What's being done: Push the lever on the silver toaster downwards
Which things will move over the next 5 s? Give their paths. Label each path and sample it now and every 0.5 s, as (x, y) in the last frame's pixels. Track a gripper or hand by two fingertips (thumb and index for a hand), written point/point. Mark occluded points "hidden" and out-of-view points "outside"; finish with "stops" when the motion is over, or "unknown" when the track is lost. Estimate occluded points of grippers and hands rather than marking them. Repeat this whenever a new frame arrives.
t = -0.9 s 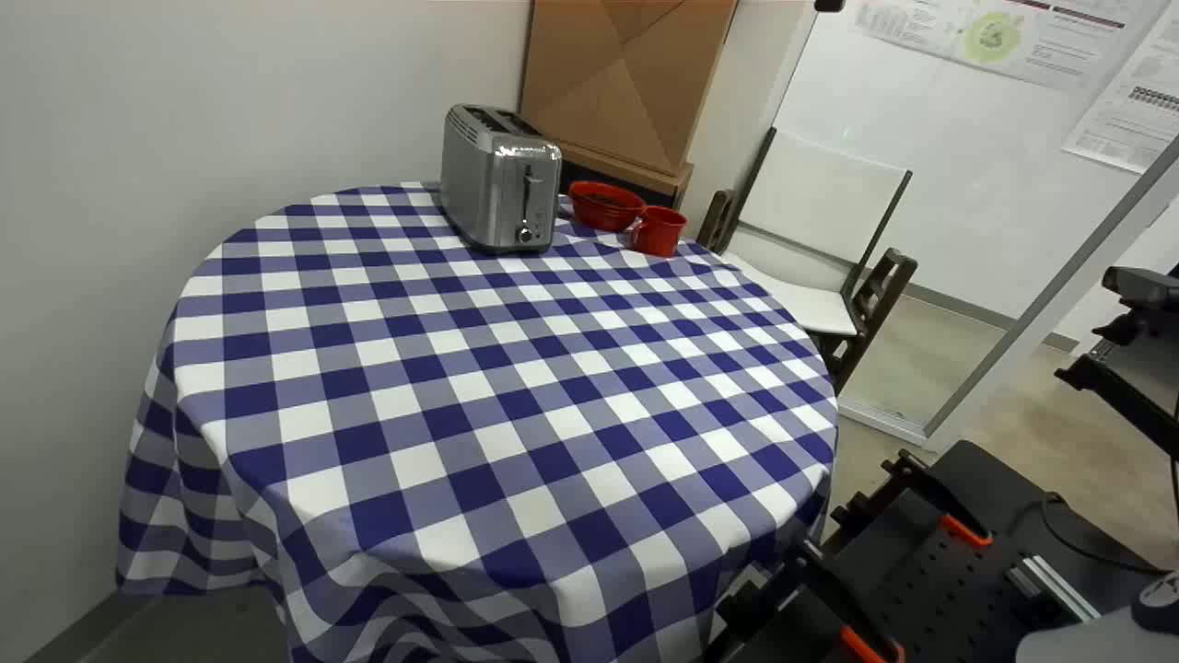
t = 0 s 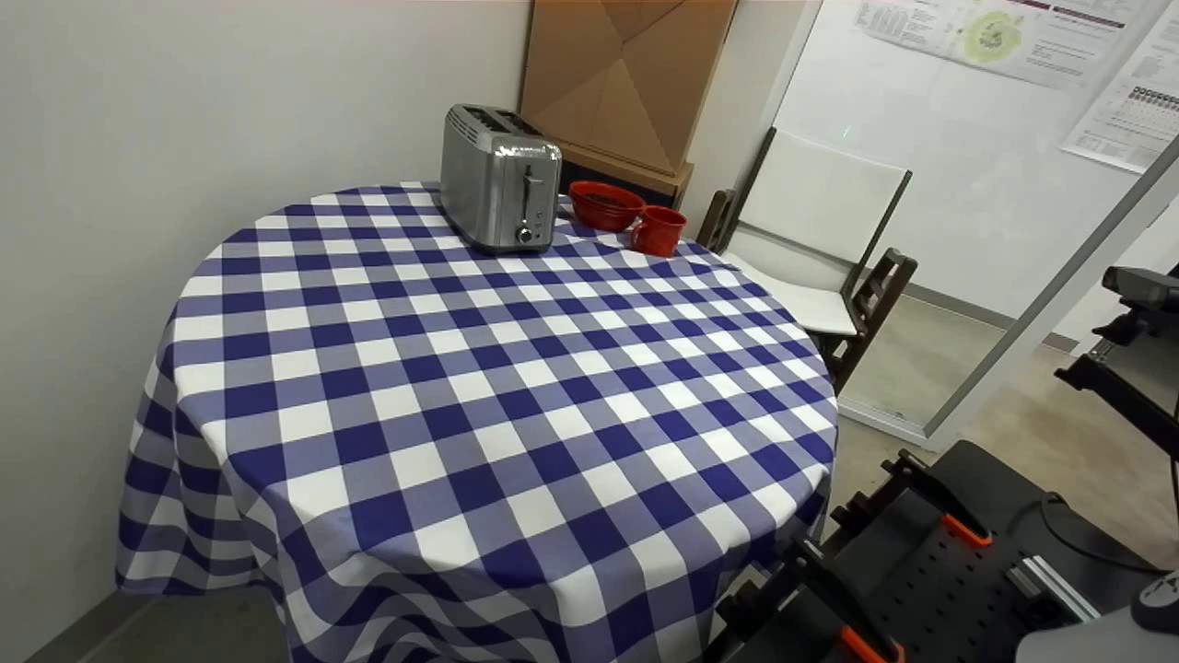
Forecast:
toaster lever: (534, 179) (534, 179) (534, 179) (534, 179) (534, 179) (534, 179) (534, 179) (534, 179) (534, 190) (531, 214) (531, 222)
human hand: outside outside outside outside outside outside outside outside (1162, 519)/(1155, 530) (1159, 543)/(1148, 558) (1164, 545)/(1153, 562)
gripper: outside outside outside outside (588, 38)/(566, 36) (566, 77)/(565, 77) (551, 129)/(551, 129) (532, 161)/(532, 161) (536, 183)/(535, 184) (535, 212)/(534, 212) (535, 218)/(534, 218)

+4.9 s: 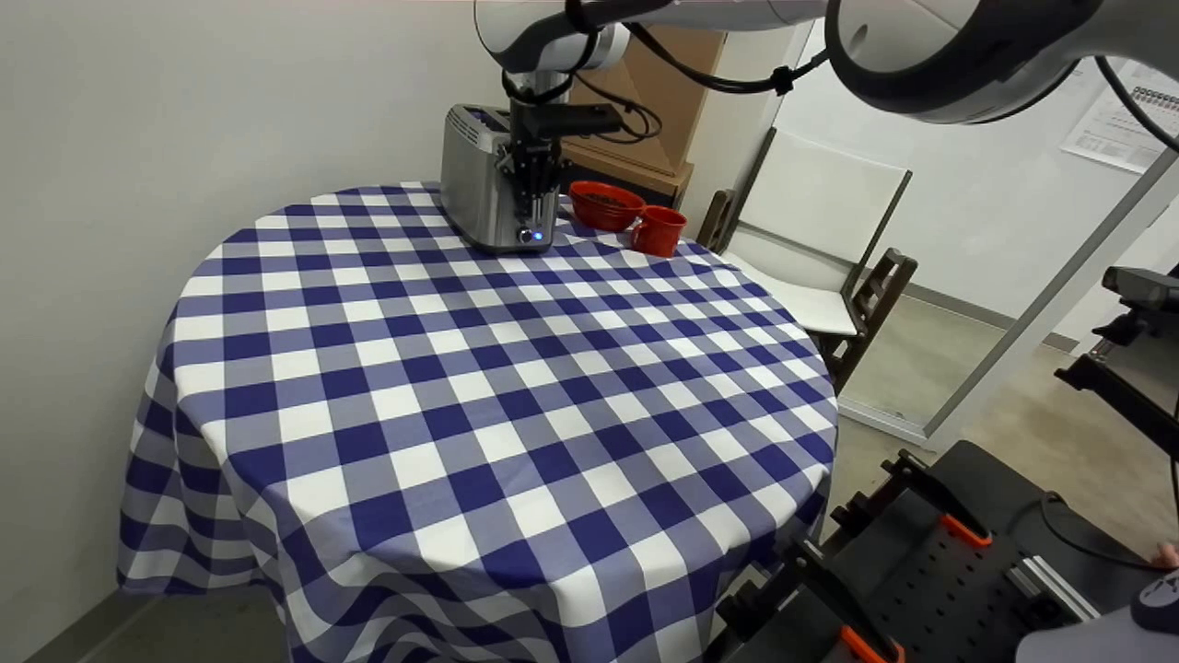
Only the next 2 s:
gripper: (535, 219)/(534, 219) (538, 215)/(537, 215) (556, 159)/(556, 159) (577, 116)/(566, 116) (618, 116)/(572, 117)

